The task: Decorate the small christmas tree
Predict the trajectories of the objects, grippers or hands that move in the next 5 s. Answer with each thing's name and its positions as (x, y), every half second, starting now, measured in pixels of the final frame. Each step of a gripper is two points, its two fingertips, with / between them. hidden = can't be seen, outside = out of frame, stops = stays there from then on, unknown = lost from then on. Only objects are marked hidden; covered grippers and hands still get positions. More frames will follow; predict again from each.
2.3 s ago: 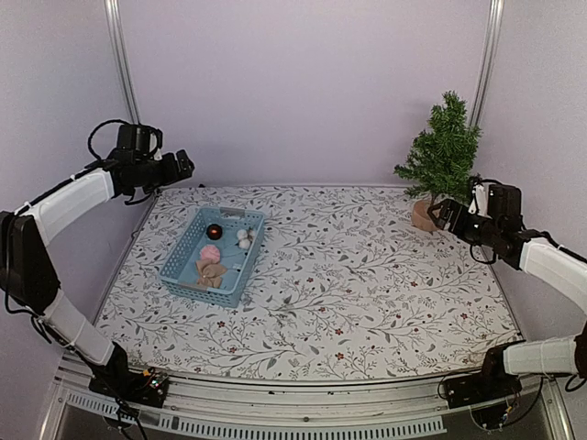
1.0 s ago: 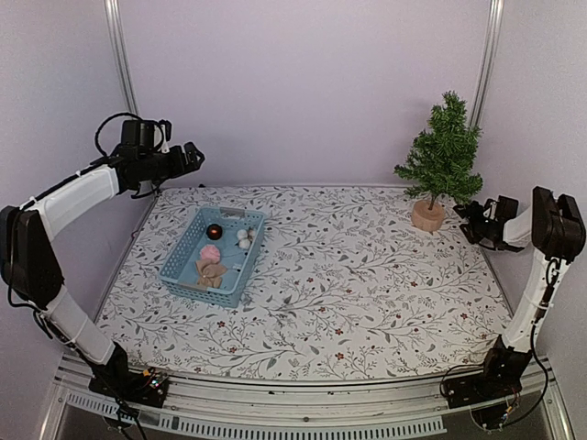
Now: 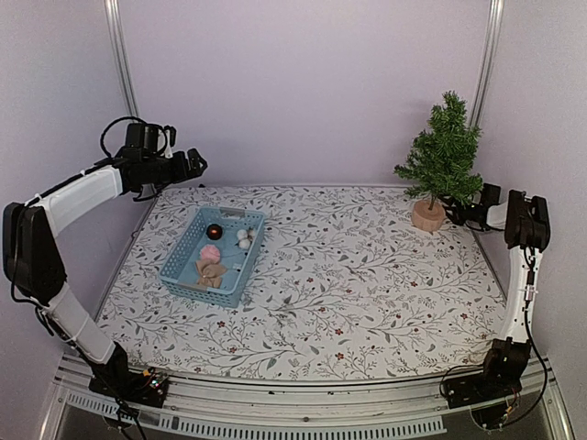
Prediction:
small green christmas tree: (437, 165) (437, 165) (425, 167) (394, 174) (365, 184) (342, 194) (332, 202) stops
robot's left gripper: (179, 175)/(206, 165) (180, 177)/(208, 168) (182, 181)/(209, 171) (184, 193)/(211, 183) (182, 198)/(209, 188) (183, 207)/(209, 197) (190, 209)/(215, 200) (178, 216)/(206, 210) (193, 201)/(215, 204) (225, 240)/(231, 246) (232, 242)/(232, 242)
robot's right gripper: (439, 195)/(442, 208) (429, 195)/(432, 206) (419, 200)/(423, 208) (381, 211)/(385, 219) (346, 223)/(350, 231) (332, 236)/(337, 244) (322, 243)/(326, 252) (338, 218)/(345, 233) (371, 199)/(380, 213) (388, 185)/(398, 198) (390, 184)/(400, 197)

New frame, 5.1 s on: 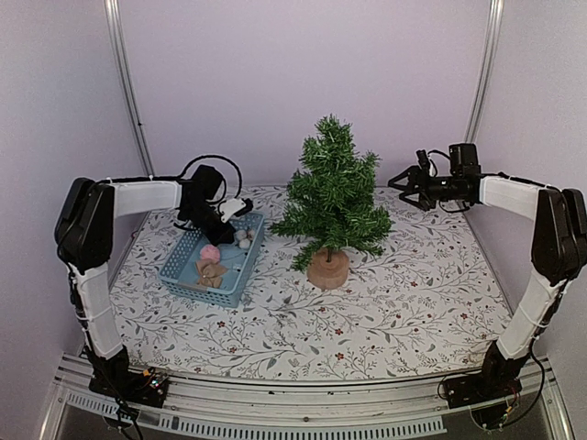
thin wire string lights: (234, 254) (236, 230) (243, 202) (250, 185) (252, 209) (256, 226) (270, 215) (295, 179) (317, 147) (319, 139) (320, 131)
robot's left gripper: (232, 241)/(232, 241) (228, 197)/(228, 197) (251, 170)/(251, 170) (240, 162)/(240, 162) (250, 196)/(250, 196) (260, 225)/(260, 225) (261, 213)/(261, 213) (211, 174)/(222, 189) (197, 248)/(215, 260) (229, 254)/(243, 270) (255, 252)/(255, 252)
robot's right gripper: (390, 183)/(401, 196) (394, 145)/(403, 153) (362, 125)/(367, 123) (310, 122)/(313, 103) (248, 191)/(256, 162) (257, 201)/(264, 172) (272, 209)/(272, 208) (301, 155)/(301, 155) (348, 65)/(348, 65) (351, 51)/(351, 51) (356, 38)/(356, 38)

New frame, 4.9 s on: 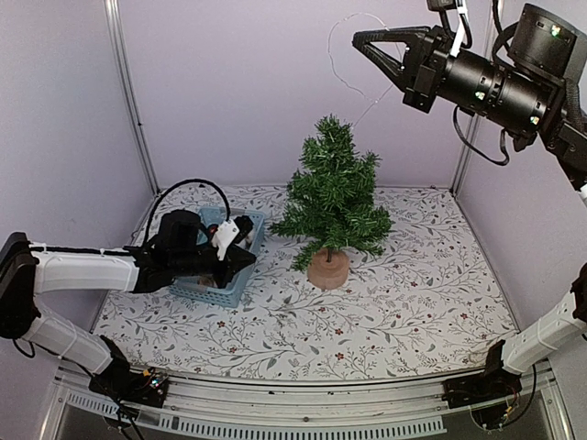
thin wire string lights: (321, 133) (319, 135) (331, 167) (343, 197) (348, 199) (343, 195) (339, 193) (339, 194) (335, 187) (333, 179) (333, 175)
robot's left gripper: (254, 258)/(254, 259) (257, 203)/(257, 203) (282, 284)/(282, 284) (304, 299)/(309, 312) (260, 241)/(270, 271) (275, 158)/(288, 184) (307, 129)/(320, 152) (334, 143)/(339, 155) (326, 117)/(326, 117) (320, 99)/(320, 99) (310, 95)/(310, 95)
robot's right gripper: (356, 39)/(356, 39) (368, 45)/(368, 45) (381, 92)/(381, 92) (401, 119)/(401, 119) (381, 126)/(381, 126) (354, 115)/(354, 115) (350, 120)/(350, 120) (346, 125)/(346, 125) (341, 156)/(355, 140) (328, 184)/(341, 169) (335, 176)/(336, 176)

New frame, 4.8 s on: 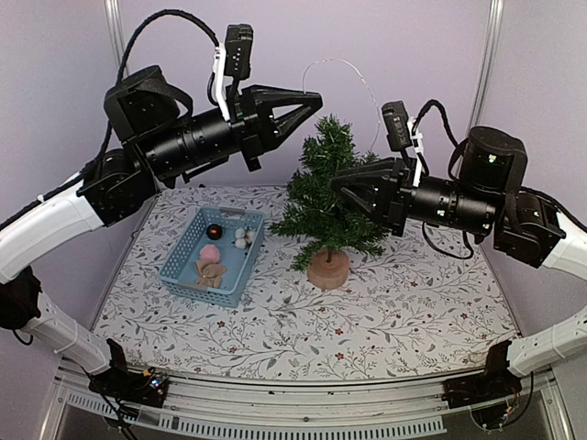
thin wire string lights: (333, 179) (333, 170) (334, 179) (334, 186) (328, 195) (326, 201) (325, 201) (323, 209) stops
robot's left gripper: (319, 99)/(319, 99) (292, 103)/(292, 103) (288, 113)/(288, 113) (293, 118)/(293, 118) (292, 138)/(292, 138) (294, 155)/(294, 155) (293, 156)/(293, 156) (292, 177)/(292, 177) (303, 172)/(303, 172) (309, 193)/(309, 193) (297, 191)/(307, 189)
robot's right gripper: (332, 182)/(336, 177) (361, 144)/(361, 144) (396, 123)/(396, 123) (385, 125)/(385, 125) (369, 143)/(369, 143) (357, 144)/(370, 144) (364, 132)/(364, 132) (359, 145)/(359, 145) (358, 146)/(358, 146) (359, 144)/(359, 144) (358, 150)/(358, 150)

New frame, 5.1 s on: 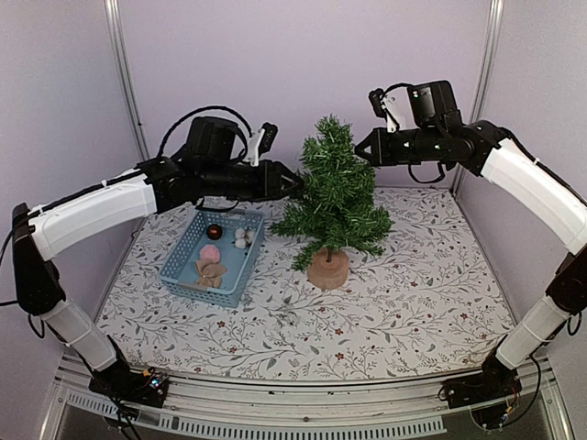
robot's left gripper: (292, 187)/(303, 185) (293, 190)/(303, 196) (323, 209)/(327, 212) (341, 212)/(341, 212) (338, 247)/(338, 247) (292, 258)/(303, 273) (249, 269)/(263, 281) (246, 271)/(258, 276) (287, 283)/(297, 290) (297, 295)/(307, 303) (295, 298)/(303, 303)

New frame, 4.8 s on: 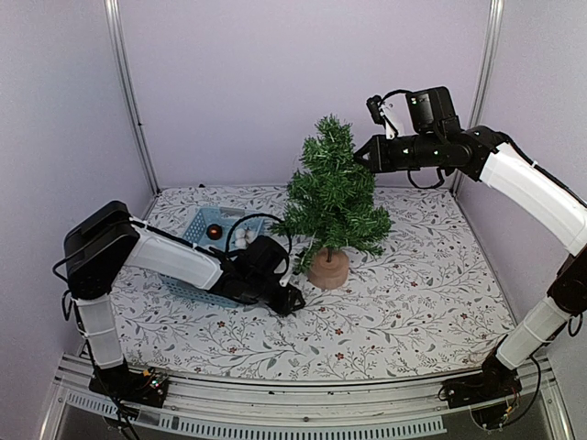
thin wire string lights: (323, 214) (323, 214) (323, 214) (323, 214) (323, 214) (323, 214) (319, 214) (314, 211) (314, 207) stops
robot's left gripper: (294, 299)/(304, 305) (296, 297)/(302, 301) (298, 294)/(307, 299) (298, 294)/(302, 297) (291, 294)/(300, 301) (295, 292)/(300, 296) (285, 293)/(290, 296) (260, 261)/(265, 264) (244, 239)/(250, 241) (241, 208)/(247, 210) (246, 191)/(251, 193)
robot's right gripper: (356, 158)/(356, 158) (356, 158)/(356, 158) (356, 158)/(356, 158) (356, 159)/(356, 159) (356, 160)/(356, 160) (356, 160)/(356, 160) (356, 160)/(356, 160) (352, 158)/(360, 158) (352, 153)/(367, 153) (348, 148)/(371, 149) (353, 134)/(380, 136)

